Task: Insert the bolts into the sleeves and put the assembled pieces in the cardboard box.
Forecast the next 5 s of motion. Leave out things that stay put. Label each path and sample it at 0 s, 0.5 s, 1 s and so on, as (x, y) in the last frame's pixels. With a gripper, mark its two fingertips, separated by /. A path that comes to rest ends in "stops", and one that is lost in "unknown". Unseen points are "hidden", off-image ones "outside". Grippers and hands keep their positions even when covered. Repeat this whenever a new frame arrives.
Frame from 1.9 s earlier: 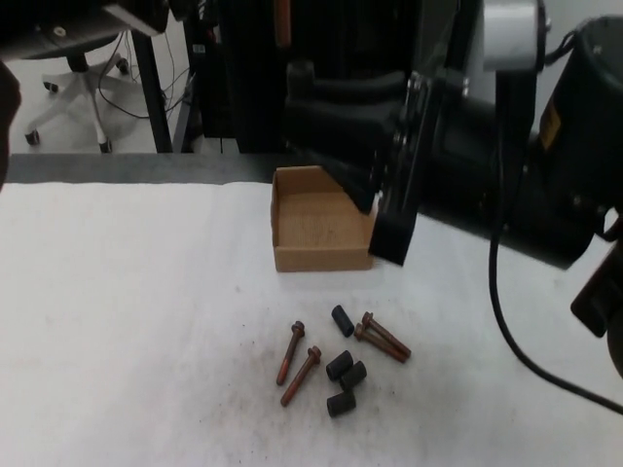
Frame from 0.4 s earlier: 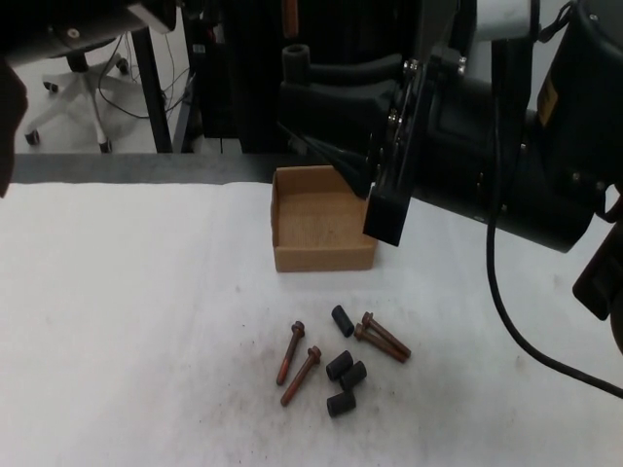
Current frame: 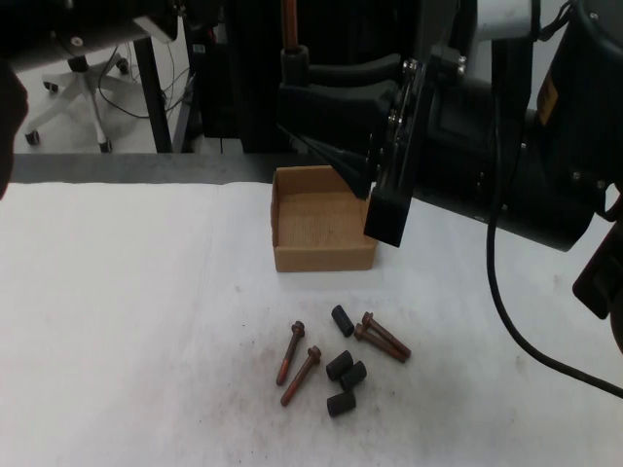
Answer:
rusty bolt: (289, 19) (288, 21) (289, 21) (291, 32) (292, 42) (297, 53) (308, 64) (312, 92) (315, 125) (320, 162) (327, 200)
black sleeve: (295, 67) (293, 71) (295, 67) (294, 55) (293, 42) (296, 34) (306, 31) (310, 66) (312, 110) (318, 155) (325, 194)
left gripper: outside outside outside outside outside (296, 0)/(301, 7) (277, 2)/(285, 13) (214, 60)/(235, 83) (140, 133)/(176, 170) (94, 184)/(140, 229) (103, 201)/(146, 246)
right gripper: (281, 104)/(292, 77) (279, 108)/(290, 81) (281, 103)/(292, 77) (280, 91)/(291, 65) (278, 78)/(291, 52) (282, 69)/(294, 43) (293, 63)/(304, 39) (299, 89)/(311, 71) (304, 123)/(317, 112) (311, 161)/(325, 154) (328, 191)/(341, 183)

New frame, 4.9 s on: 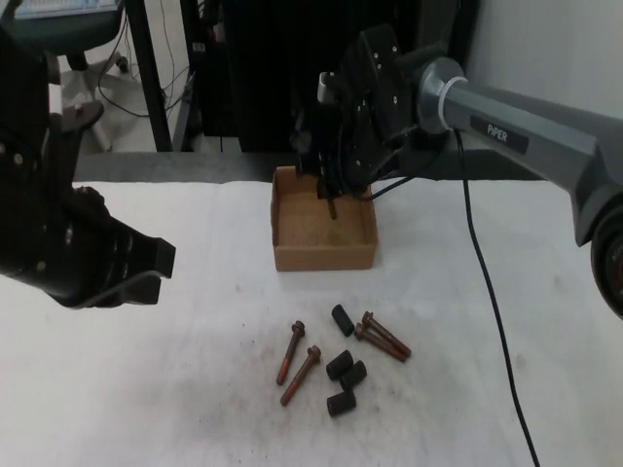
rusty bolt: (328, 197) (321, 208) (314, 218) (307, 229) hidden hidden hidden hidden hidden hidden hidden
black sleeve: (326, 192) (319, 203) (311, 214) (304, 225) hidden hidden hidden hidden hidden hidden hidden
left gripper: (92, 197)/(136, 243) (147, 219)/(186, 257) (201, 241)/(235, 270) (256, 263)/(284, 283) (268, 296)/(295, 315) (279, 329)/(306, 346) (278, 325)/(304, 342) (278, 335)/(303, 354) (282, 341)/(305, 358) (285, 345)/(303, 358) (279, 354)/(289, 362)
right gripper: (320, 194)/(333, 188) (361, 182)/(373, 166) (402, 170)/(412, 144) (443, 158)/(452, 122) outside outside outside outside outside outside outside

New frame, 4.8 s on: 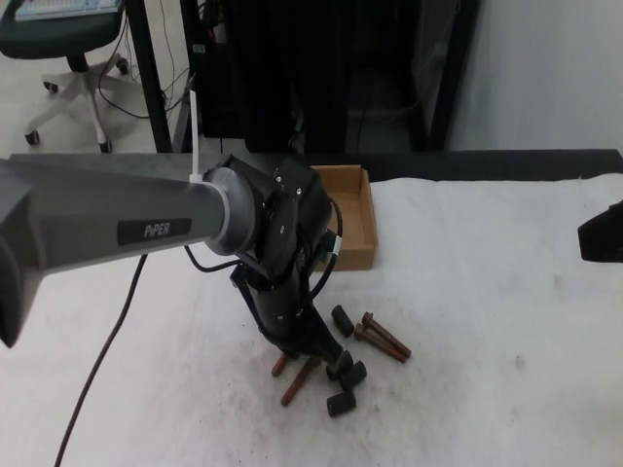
rusty bolt: (294, 348) (273, 369) (258, 386) (260, 402) (260, 407) (260, 407) (259, 380) (224, 243) (122, 109) (111, 215) (100, 321)
left gripper: (287, 345)/(297, 354) (267, 366)/(277, 375) (252, 383)/(263, 391) (254, 399)/(265, 407) (253, 402)/(269, 413) (253, 400)/(272, 413) (255, 373)/(267, 381) (220, 227)/(231, 235) (126, 78)/(134, 93) (115, 183)/(124, 199) (103, 289)/(113, 305)
right gripper: outside outside outside outside outside outside outside outside (428, 291)/(450, 276) (389, 299)/(411, 284) (350, 306)/(373, 293)

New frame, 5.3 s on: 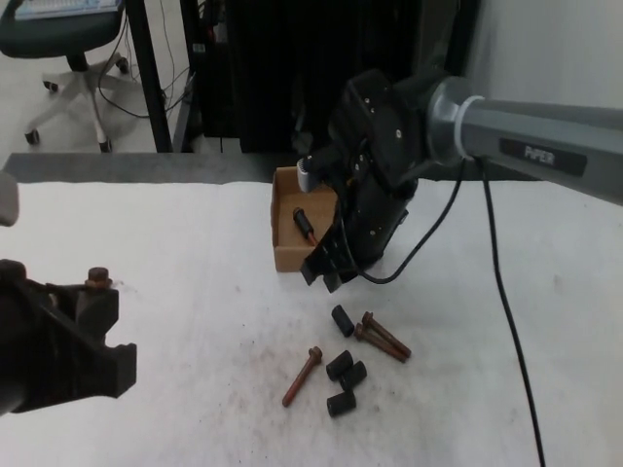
rusty bolt: (100, 321) (106, 342) (107, 341) (107, 341) (107, 341) (107, 341) (107, 341) (107, 341) (107, 341) (120, 230) (241, 72)
black sleeve: (343, 321) (343, 321) (343, 323) (340, 327) (343, 332) (346, 333) (348, 333) (350, 334) (349, 330) (347, 225) (410, 66)
rusty bolt: (386, 335) (386, 335) (386, 335) (386, 335) (387, 335) (390, 337) (394, 338) stops
rusty bolt: (380, 343) (380, 343) (380, 343) (380, 343) (382, 344) (385, 346) (389, 348) stops
left gripper: (103, 289)/(113, 305) (108, 310)/(117, 326) (108, 308)/(118, 324) (108, 308)/(118, 324) (108, 308)/(118, 324) (108, 308)/(118, 324) (108, 308)/(118, 324) (108, 308)/(118, 324) (108, 308)/(118, 324) (119, 199)/(130, 215) (237, 27)/(245, 42)
right gripper: (331, 287)/(354, 273) (336, 297)/(357, 282) (329, 324)/(351, 310) (331, 331)/(354, 318) (336, 338)/(360, 324) (339, 342)/(364, 327) (341, 345)/(367, 329) (344, 348)/(370, 332) (343, 343)/(356, 331) (337, 237)/(351, 229) (403, 97)/(410, 74)

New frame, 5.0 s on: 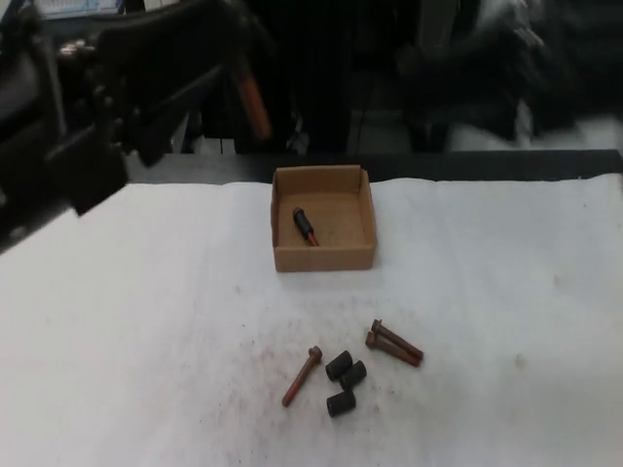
rusty bolt: (241, 72) (278, 90) (315, 107) (336, 124) (335, 140) (335, 150) (330, 140) (330, 145) (329, 157) (328, 170) (327, 182)
black sleeve: (410, 66) (387, 128) (364, 190) (350, 229) (348, 236) (349, 231) (334, 242) (329, 245) (329, 242) (330, 238) (330, 234)
left gripper: (237, 27)/(245, 42) (275, 49)/(283, 65) (314, 70)/(322, 88) (337, 90)/(344, 108) (336, 107)/(344, 124) (336, 117)/(344, 134) (331, 108)/(339, 125) (331, 113)/(339, 131) (329, 126)/(337, 144) (328, 139)/(336, 157) (326, 152)/(335, 170)
right gripper: (403, 97)/(410, 74) (379, 158)/(387, 132) (354, 218)/(363, 191) (339, 257)/(349, 228) (338, 265)/(348, 235) (339, 261)/(349, 231) (323, 273)/(334, 242) (318, 274)/(329, 244) (319, 270)/(329, 241) (319, 266)/(330, 237) (319, 262)/(330, 233)

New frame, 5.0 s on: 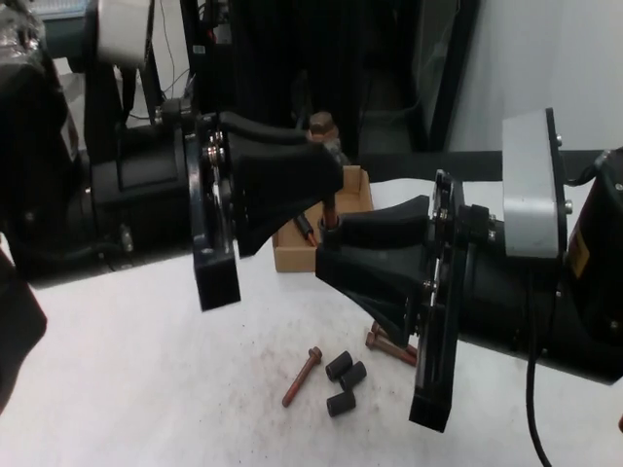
rusty bolt: (327, 182) (346, 193) (364, 204) (366, 203) (356, 195) (348, 208) (339, 221) (331, 234) (331, 234) (331, 234) hidden
black sleeve: (330, 234) (346, 214) (362, 194) (363, 187) (354, 189) (346, 203) (337, 217) (329, 231) (329, 231) (329, 231) hidden
left gripper: (326, 152)/(335, 170) (306, 156)/(312, 179) (286, 161)/(289, 187) (262, 221)/(268, 244) (236, 319)/(246, 334) (231, 324)/(243, 338) (227, 328)/(240, 343) (223, 333)/(237, 347) (255, 344)/(273, 363) (279, 352)/(300, 372) (292, 355)/(312, 370)
right gripper: (319, 262)/(330, 233) (335, 235)/(346, 210) (350, 209)/(362, 187) (353, 197)/(366, 182) (349, 194)/(362, 188) (359, 168)/(376, 162) (370, 142)/(390, 135) (381, 117)/(404, 109) (444, 274)/(462, 252) (483, 368)/(498, 336) (486, 366)/(503, 333)

